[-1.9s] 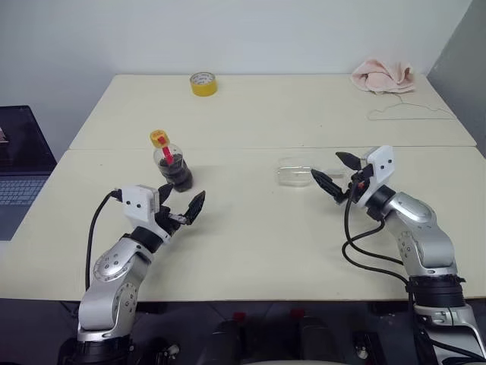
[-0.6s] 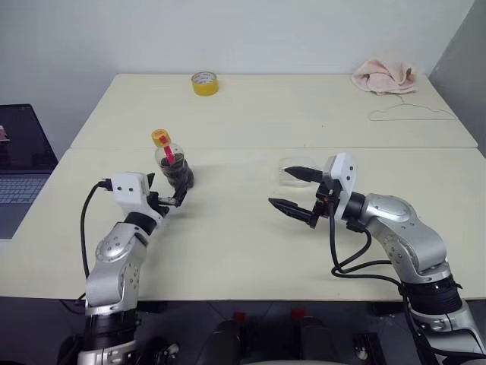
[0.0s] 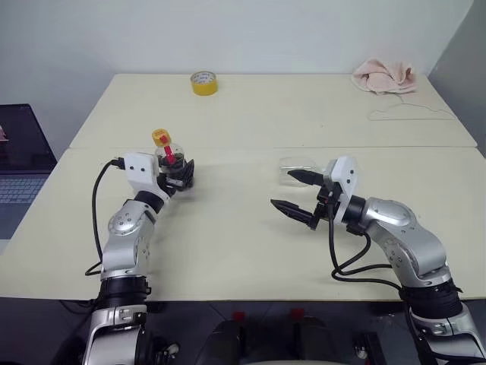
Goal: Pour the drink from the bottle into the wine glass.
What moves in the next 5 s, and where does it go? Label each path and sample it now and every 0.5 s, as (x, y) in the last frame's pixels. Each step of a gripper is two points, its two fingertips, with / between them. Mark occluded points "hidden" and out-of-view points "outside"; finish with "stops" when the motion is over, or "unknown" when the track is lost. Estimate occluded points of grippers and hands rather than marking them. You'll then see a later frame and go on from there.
plastic bottle of dark drink: (172, 163) (178, 166) (185, 168) (227, 176) (241, 181) (248, 185) (250, 186) (251, 186) (252, 186) (266, 192) (266, 199)
yellow bottle cap: (161, 138) (168, 140) (175, 142) (224, 149) (241, 154) (250, 159) (253, 159) (255, 159) (256, 159) (274, 166) (269, 178)
left gripper: (161, 157)/(193, 160) (168, 159)/(197, 162) (175, 162)/(200, 163) (219, 169)/(241, 174) (233, 173)/(254, 181) (240, 178)/(261, 185) (242, 179)/(264, 187) (243, 179)/(265, 187) (244, 179)/(266, 187) (259, 184)/(281, 194) (258, 190)/(279, 201)
right gripper: (270, 200)/(287, 173) (276, 188)/(295, 161) (282, 176)/(304, 149) (247, 159)/(273, 131) (229, 157)/(257, 131) (226, 160)/(253, 136) (229, 160)/(251, 140) (234, 160)/(250, 145) (238, 160)/(249, 149) (256, 179)/(257, 158) (255, 210)/(241, 173)

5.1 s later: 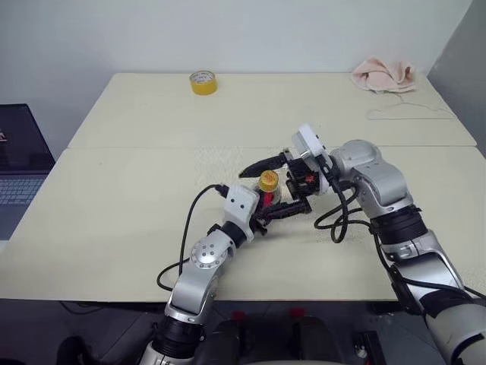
plastic bottle of dark drink: (266, 200) (257, 194) (254, 197) (254, 197) (254, 196) (253, 192) (253, 189) (254, 186) stops
yellow bottle cap: (268, 180) (257, 170) (255, 173) (254, 173) (256, 172) (258, 166) (258, 161) (257, 157) (257, 157) (257, 157) (253, 156)
left gripper: (257, 191)/(279, 202) (249, 184)/(270, 192) (247, 189)/(267, 198) (247, 189)/(267, 198) (248, 189)/(268, 197) (245, 185)/(266, 193) (244, 183)/(266, 191) stops
right gripper: (254, 217)/(238, 176) (241, 138)/(251, 102) (229, 167)/(254, 136) (226, 169)/(252, 143) (231, 168)/(257, 144) (249, 173)/(271, 146) (246, 166)/(269, 141) (233, 157)/(260, 141) (240, 157)/(265, 140) (246, 157)/(271, 139) (252, 153)/(277, 134)

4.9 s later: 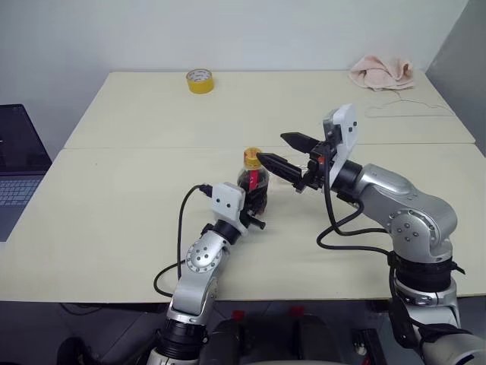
plastic bottle of dark drink: (253, 184) (253, 184) (253, 184) (254, 184) (255, 185) (255, 185) (254, 184) (244, 179) (193, 159) (162, 145) (161, 153)
yellow bottle cap: (253, 156) (253, 155) (254, 155) (255, 155) (257, 156) (257, 155) (277, 125) (306, 115) (361, 161) (394, 190) (392, 192)
left gripper: (243, 180)/(267, 188) (244, 180)/(268, 188) (244, 180)/(268, 188) (245, 180)/(269, 188) (245, 181)/(270, 189) (245, 181)/(270, 189) (243, 180)/(268, 188) (233, 176)/(258, 183) (182, 156)/(206, 159) (149, 141)/(174, 143) (146, 151)/(175, 152)
right gripper: (256, 154)/(280, 135) (237, 151)/(262, 129) (227, 151)/(254, 133) (232, 154)/(257, 136) (238, 157)/(264, 142) (244, 156)/(262, 144) (264, 125)/(279, 118) (295, 114)/(308, 110) (353, 162)/(367, 157) (387, 191)/(402, 186) (380, 191)/(404, 187)

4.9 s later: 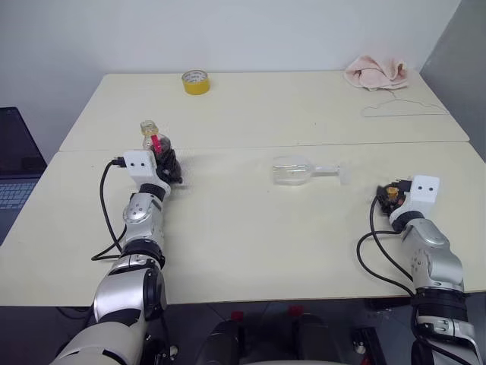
clear wine glass: (305, 170) (305, 170) (305, 170) (306, 171) (309, 172) (309, 172) (308, 171) (306, 171) (306, 167) (266, 147) (240, 156)
left gripper: (147, 150)/(174, 151) (142, 158)/(178, 160) (143, 176)/(176, 176) (153, 196)/(184, 195) (212, 198)/(239, 211) (251, 201)/(275, 222) (250, 198)/(274, 220) (247, 197)/(273, 219) (247, 198)/(273, 219) (241, 198)/(267, 219) (237, 199)/(263, 220)
right gripper: (381, 192)/(402, 188) (376, 187)/(411, 184) (382, 185)/(417, 182) (388, 184)/(422, 179) (349, 190)/(366, 168) (323, 185)/(331, 154) (323, 180)/(329, 151) (323, 177)/(327, 156) (324, 169)/(326, 161) (282, 169)/(286, 161) (249, 182)/(256, 176)

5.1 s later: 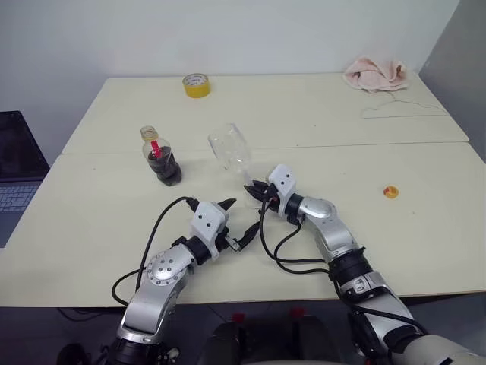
plastic bottle of dark drink: (162, 157) (171, 157) (174, 157) (174, 157) (169, 157) (174, 156) (175, 154) (174, 153) (174, 152) (174, 152) (178, 153)
yellow bottle cap: (391, 192) (397, 197) (398, 198) (398, 198) hidden (402, 199) stops
clear wine glass: (235, 160) (263, 169) (272, 170) (276, 169) (273, 168) (278, 167) stops
left gripper: (236, 199)/(262, 220) (238, 196)/(263, 218) (238, 196)/(263, 218) (238, 197)/(263, 219) (200, 197)/(229, 210) (164, 179)/(196, 189) (144, 167)/(178, 175) (150, 160)/(183, 167) (155, 156)/(188, 164) (158, 151)/(191, 157) (166, 151)/(191, 156)
right gripper: (244, 186)/(251, 180) (258, 193)/(266, 188) (265, 198)/(276, 187) (272, 202)/(288, 182) (331, 210)/(343, 181) (335, 185)/(343, 144) (325, 181)/(332, 135) (319, 183)/(326, 137) (315, 185)/(322, 139) (314, 188)/(323, 144) (315, 192)/(324, 148)

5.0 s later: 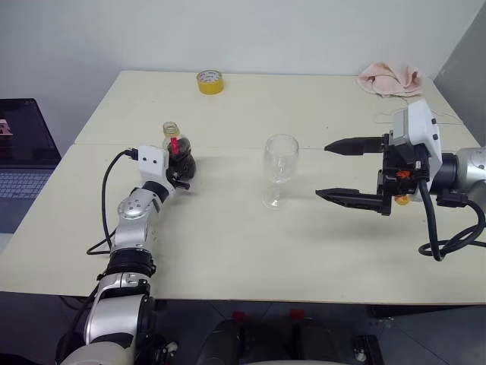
plastic bottle of dark drink: (178, 153) (197, 122) (218, 113) (240, 104) (244, 112) (245, 112) (247, 108) (249, 105) stops
left gripper: (166, 151)/(191, 156) (185, 120)/(210, 129) (207, 109)/(225, 122) (228, 98)/(241, 116) (235, 100)/(241, 121) (236, 96)/(240, 117) (239, 93)/(240, 114) (242, 90)/(241, 111) stops
right gripper: (315, 192)/(324, 148) (321, 192)/(331, 151) (327, 184)/(341, 143) (332, 175)/(350, 136) (332, 177)/(351, 139) (332, 178)/(351, 140) (332, 178)/(352, 140) stops

